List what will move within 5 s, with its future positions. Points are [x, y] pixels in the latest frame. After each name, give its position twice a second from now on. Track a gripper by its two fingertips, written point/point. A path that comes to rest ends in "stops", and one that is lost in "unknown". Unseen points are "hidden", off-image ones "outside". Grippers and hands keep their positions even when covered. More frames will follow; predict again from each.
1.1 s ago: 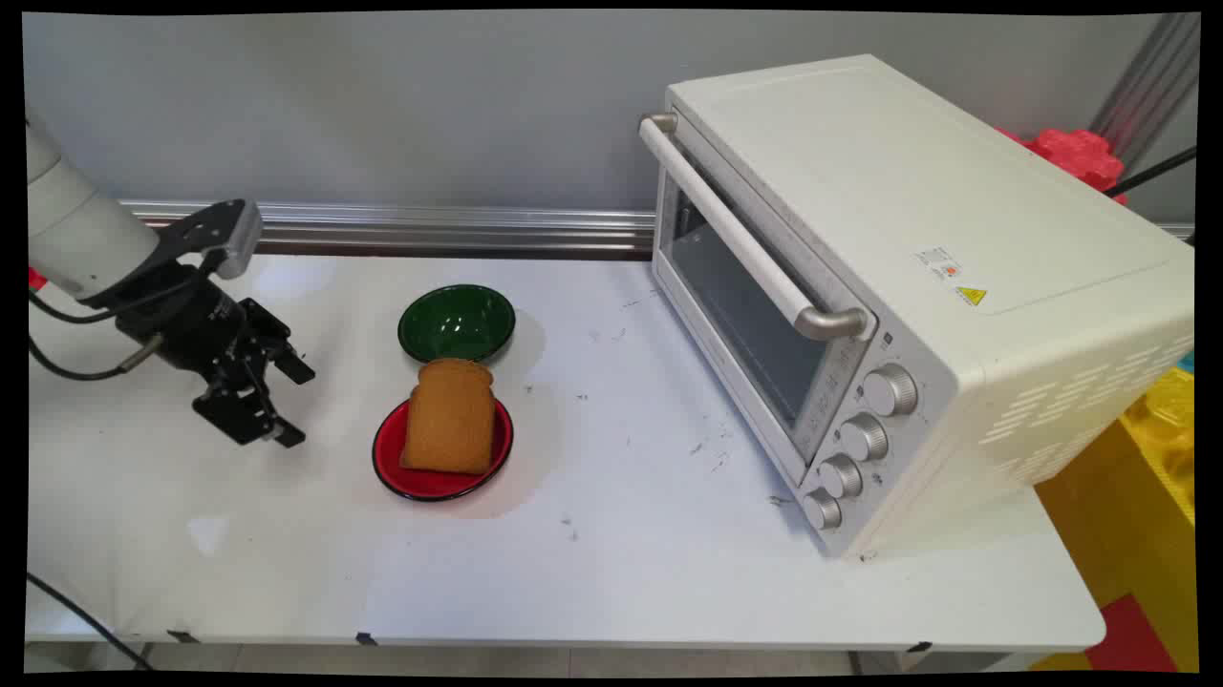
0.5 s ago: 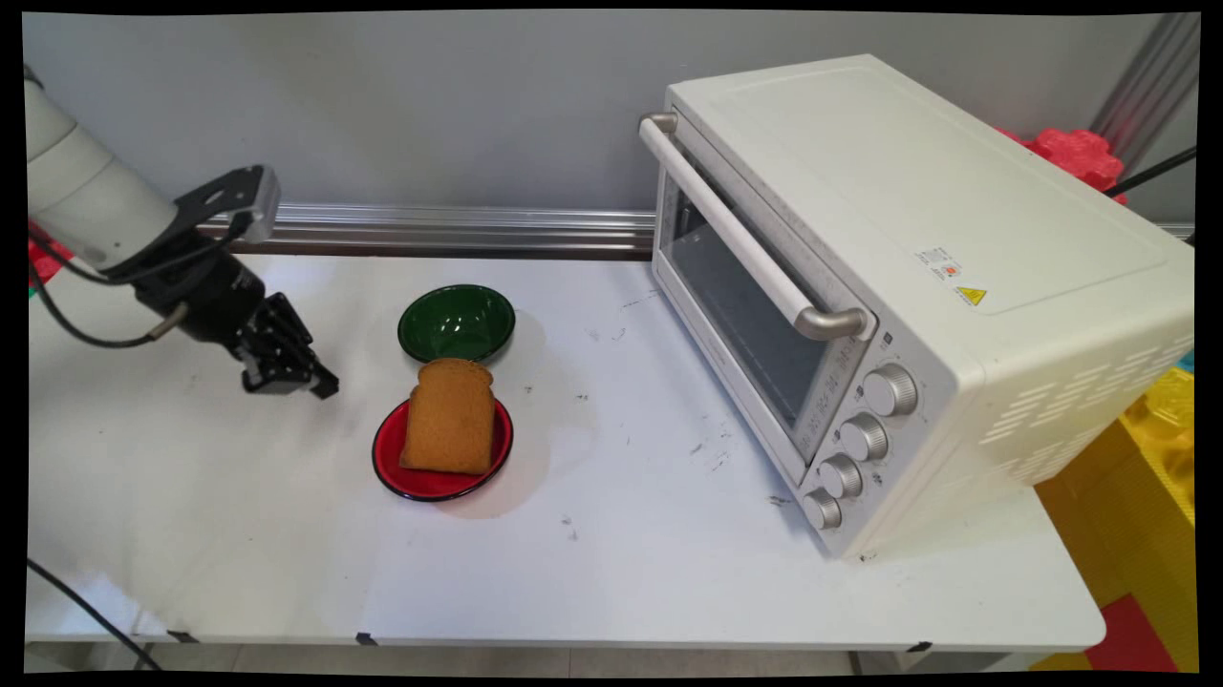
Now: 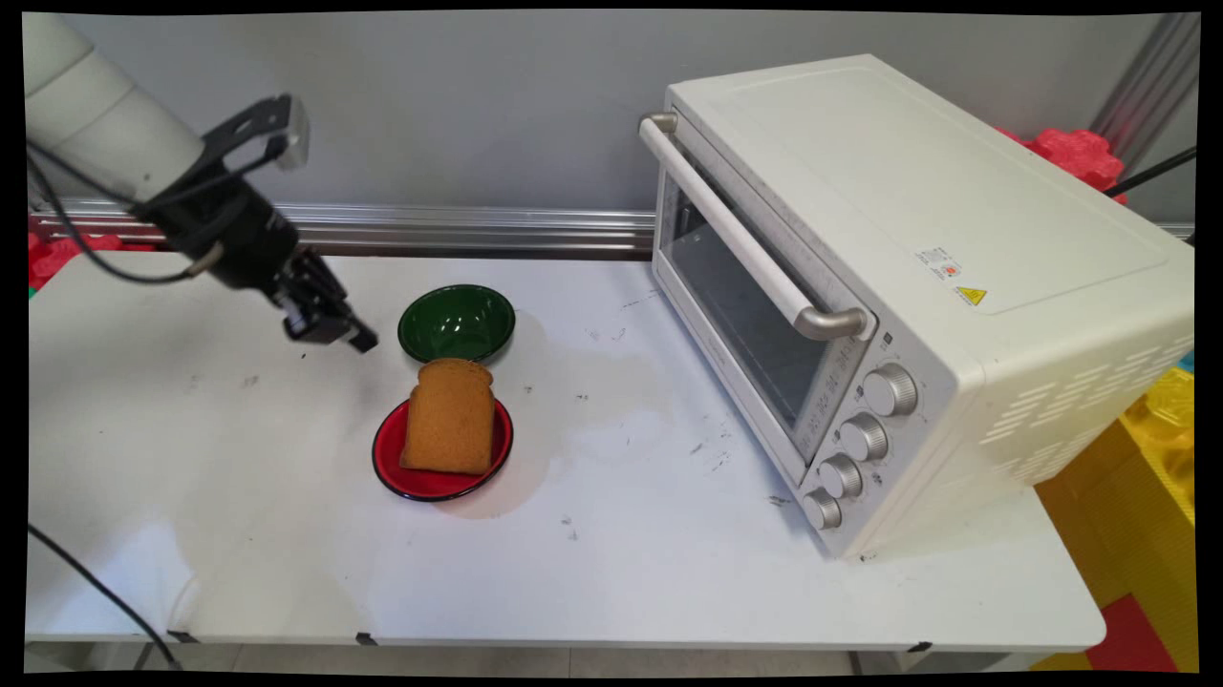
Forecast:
black robot gripper: [365, 347]/[373, 340] [423, 286]/[431, 278] [476, 235]/[483, 227] [542, 195]/[549, 186] [600, 173]/[608, 163] [654, 160]/[663, 151] [704, 160]/[712, 150] [723, 162]/[730, 153] [728, 163]/[736, 153] [726, 164]/[736, 154] [735, 185]/[743, 176]

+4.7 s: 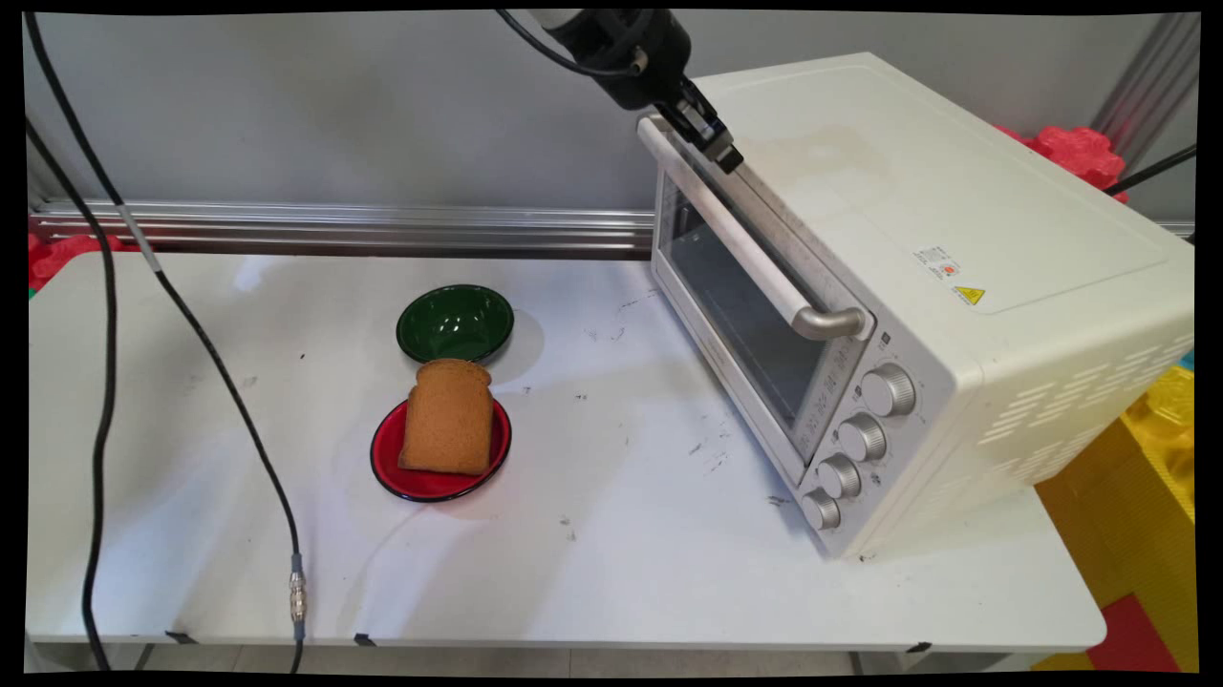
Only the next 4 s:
toaster oven glass door with handle: [741, 282] [741, 282] [741, 282] [729, 291] [702, 305] [675, 320] [657, 336] [642, 352] [633, 365]
black robot gripper: [732, 170]/[740, 160] [737, 193]/[745, 183] [736, 210]/[744, 200] [716, 230]/[724, 220] [676, 262]/[684, 252] [635, 295]/[643, 286] [605, 322]/[612, 313] [577, 347]/[585, 337] [558, 365]/[566, 355]

